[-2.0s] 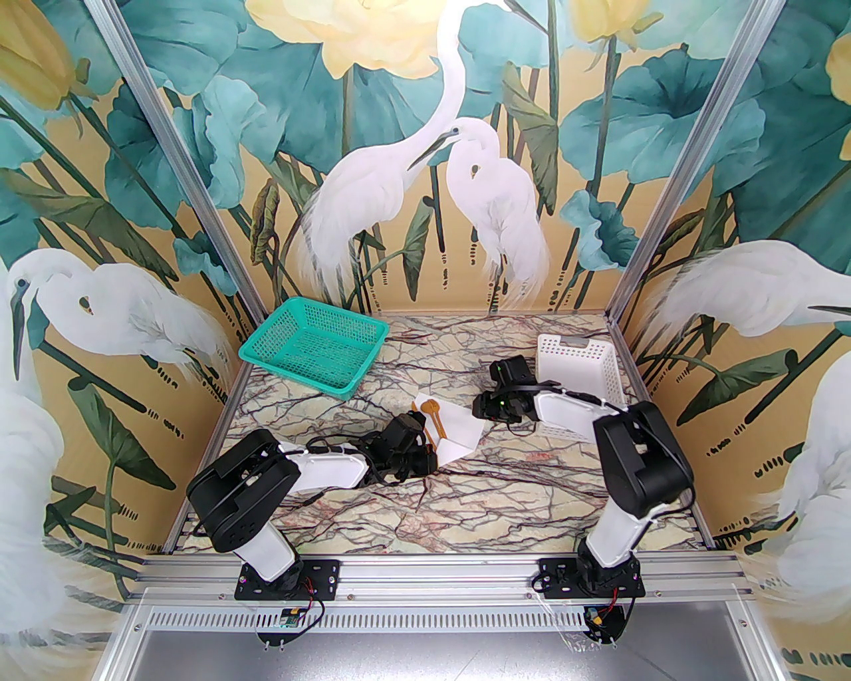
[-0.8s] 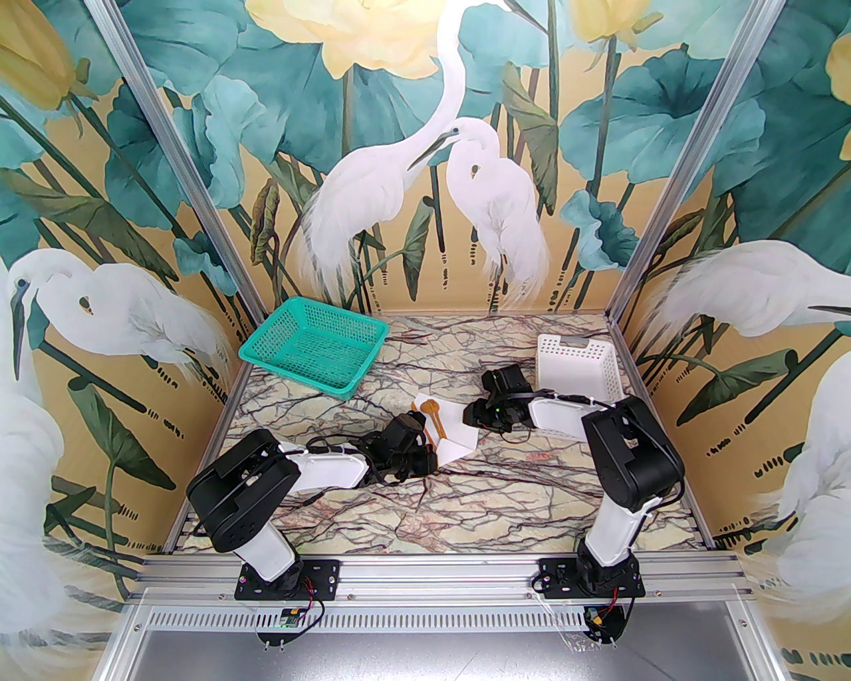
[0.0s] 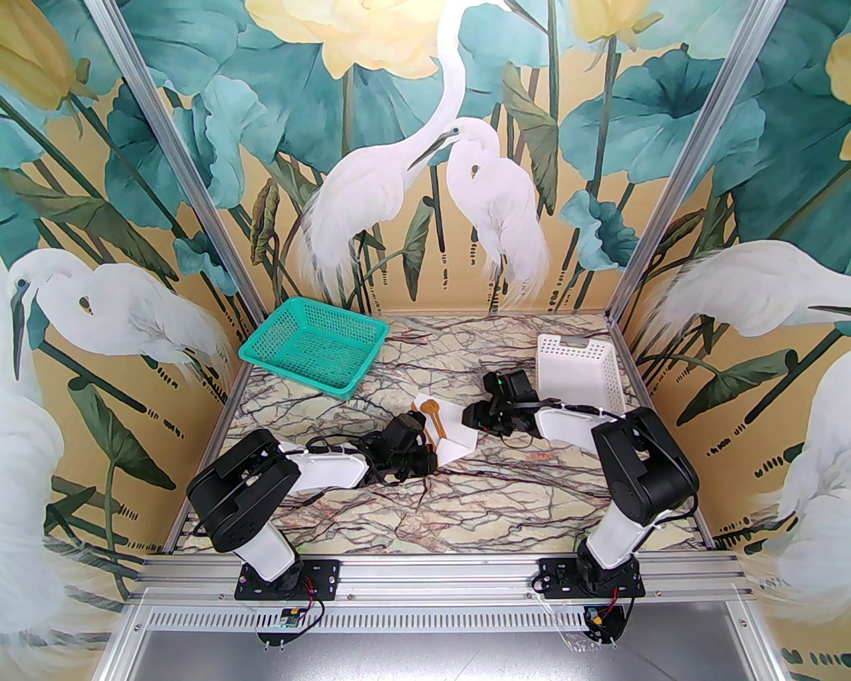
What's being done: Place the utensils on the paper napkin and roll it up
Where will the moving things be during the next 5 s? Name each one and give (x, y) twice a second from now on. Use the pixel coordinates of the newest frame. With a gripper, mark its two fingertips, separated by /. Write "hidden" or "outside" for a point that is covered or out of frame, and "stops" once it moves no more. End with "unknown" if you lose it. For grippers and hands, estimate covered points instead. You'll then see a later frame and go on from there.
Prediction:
white paper napkin: (443, 431) (440, 431) (438, 433) (434, 434) (430, 435) (428, 436) (424, 437) (420, 438) stops
orange spoon: (435, 416) (435, 416) (434, 416) (433, 416) (429, 416) (426, 417) (420, 418) (415, 419) stops
left gripper: (435, 455)/(435, 466) (435, 455)/(435, 466) (435, 455)/(435, 466) (435, 455)/(435, 466) (435, 455)/(435, 466) (435, 455)/(435, 466) (434, 455)/(434, 466) (423, 447)/(423, 458) (400, 432)/(400, 443) (395, 429)/(395, 439) (403, 426)/(403, 436)
right gripper: (464, 416)/(464, 424) (467, 417)/(467, 424) (458, 422)/(458, 429) (448, 425)/(448, 432) (438, 425)/(438, 432) (429, 429)/(429, 436) (425, 431)/(425, 438) (419, 432)/(419, 439) stops

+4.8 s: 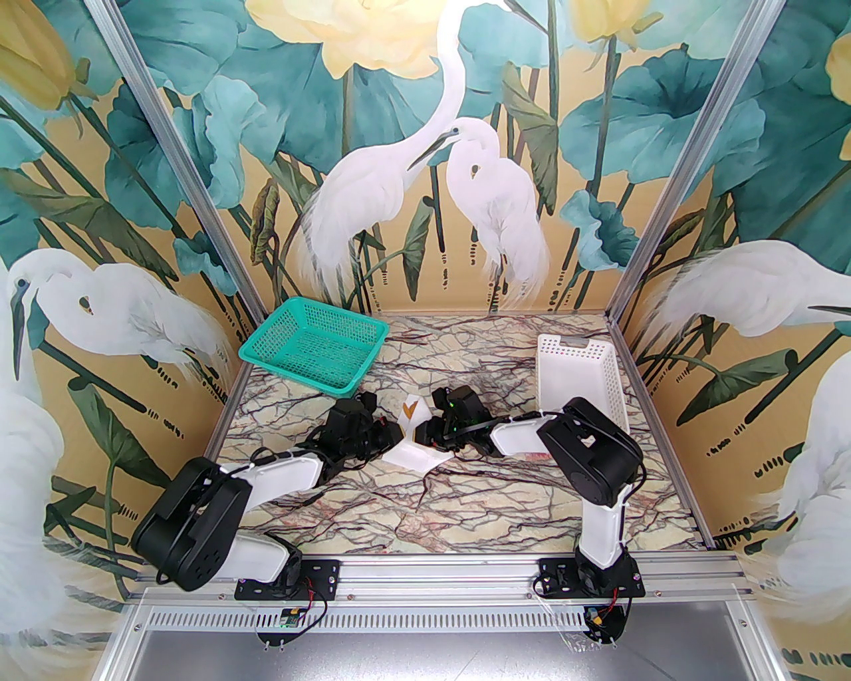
left gripper: (400, 428)/(400, 438) (408, 423)/(408, 433) (408, 425)/(408, 435) (408, 428)/(408, 437) (410, 430)/(410, 439) (410, 430)/(410, 439) (414, 433)/(414, 442) (416, 437)/(416, 447) stops
right gripper: (415, 432)/(415, 439) (415, 432)/(415, 439) (420, 432)/(420, 440) (426, 431)/(426, 441) (439, 442)/(439, 452) (440, 446)/(440, 456) (445, 453)/(445, 465) (455, 454)/(455, 466) (455, 452)/(455, 464) (442, 458)/(442, 470) (451, 465)/(452, 477)

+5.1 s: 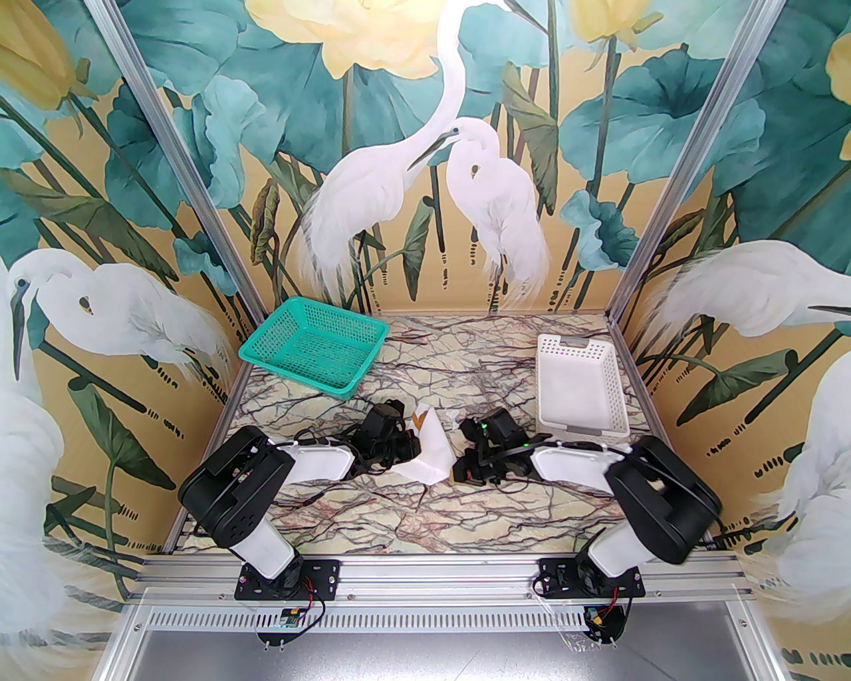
right gripper: (453, 467)/(455, 479) (457, 422)/(457, 434) (451, 414)/(451, 426) (447, 413)/(448, 425) (453, 413)/(453, 424) (450, 418)/(450, 428) (451, 426)/(452, 438) (455, 426)/(455, 438) (455, 432)/(455, 444) (456, 438)/(456, 450) (461, 439)/(462, 451)

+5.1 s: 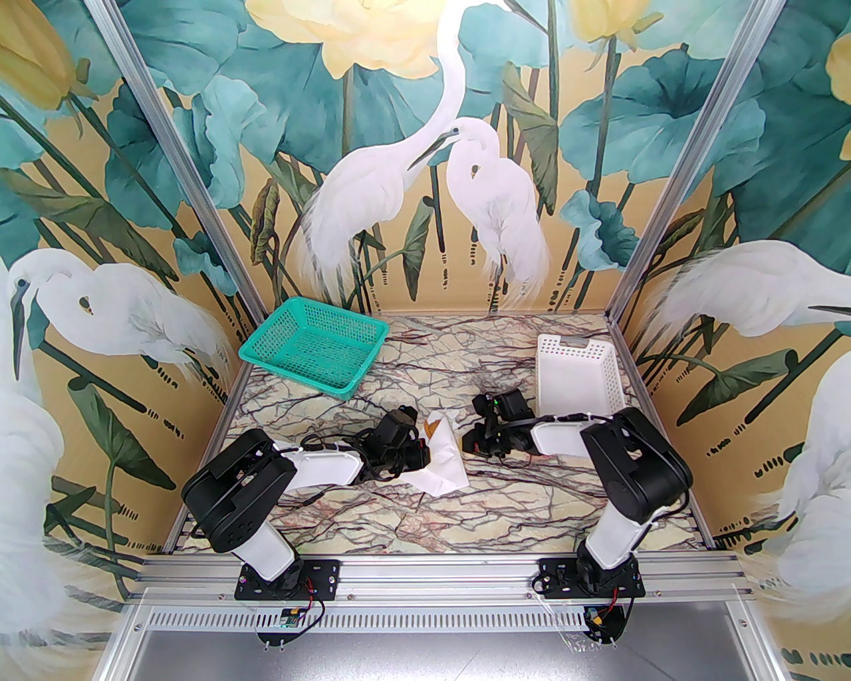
right gripper: (463, 439)/(464, 451) (460, 448)/(460, 460) (464, 450)/(464, 462) (467, 456)/(467, 468) (469, 464)/(470, 476) (467, 453)/(468, 466) (446, 450)/(451, 465) (431, 458)/(437, 472) (431, 458)/(437, 472) (435, 458)/(441, 472) (439, 453)/(446, 467)

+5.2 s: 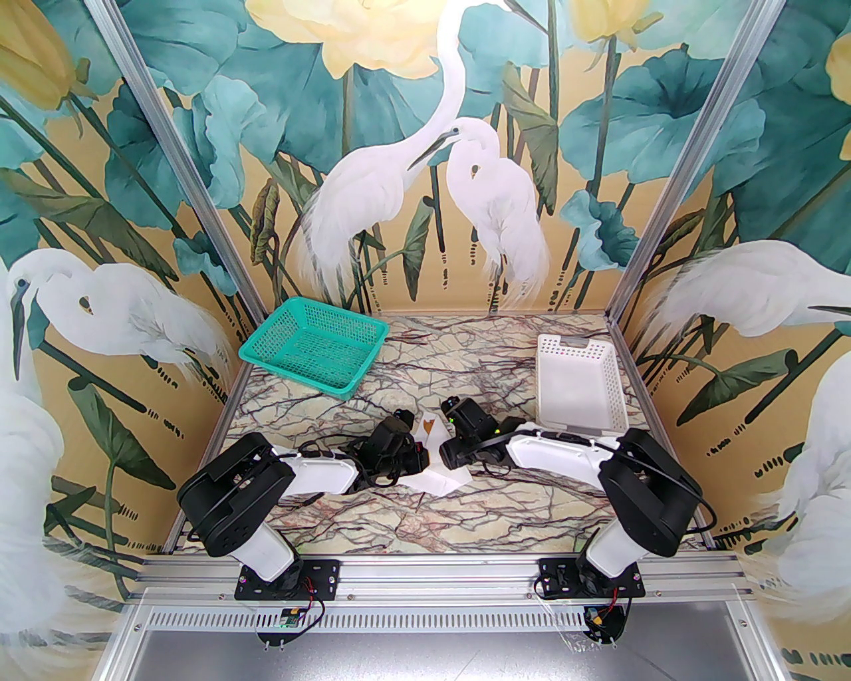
left gripper: (428, 452)/(428, 462) (428, 452)/(428, 462) (428, 452)/(428, 462) (428, 451)/(428, 460) (429, 450)/(429, 459) (430, 450)/(430, 459) (430, 450)/(430, 459) (430, 449)/(430, 459) (415, 457)/(415, 467) (398, 466)/(398, 478) (402, 464)/(402, 475)
right gripper: (440, 451)/(448, 466) (431, 448)/(438, 463) (431, 446)/(439, 460) (433, 446)/(440, 460) (452, 445)/(457, 459) (464, 458)/(469, 472) (460, 460)/(464, 472) stops

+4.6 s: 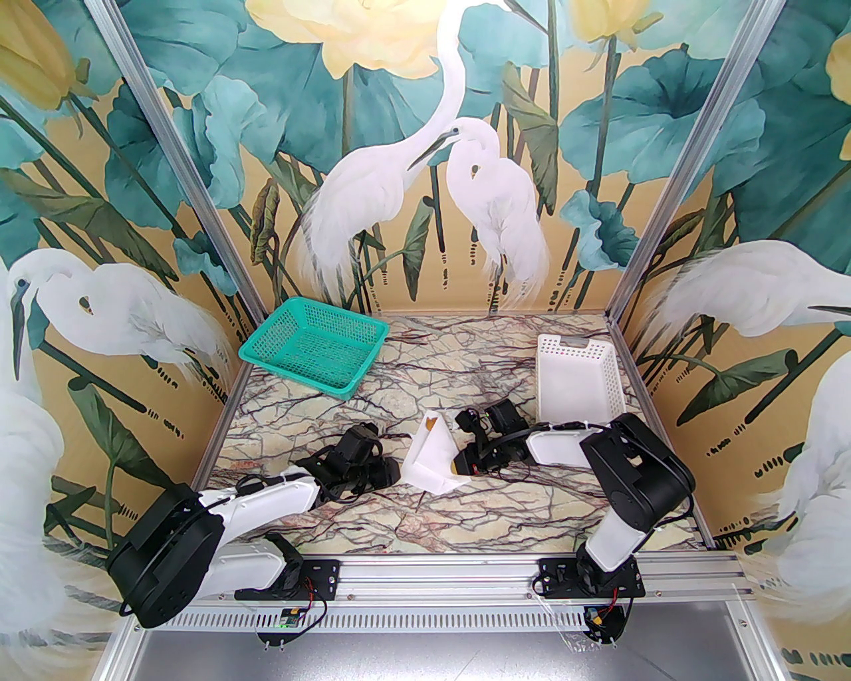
left gripper: (398, 466)/(398, 478) (404, 463)/(404, 474) (410, 461)/(411, 470) (416, 459)/(418, 467) (418, 455)/(419, 463) (436, 440)/(437, 448) (447, 443)/(448, 451) (447, 444)/(449, 452) (448, 444)/(449, 452) (451, 438)/(453, 446) (455, 431)/(456, 440)

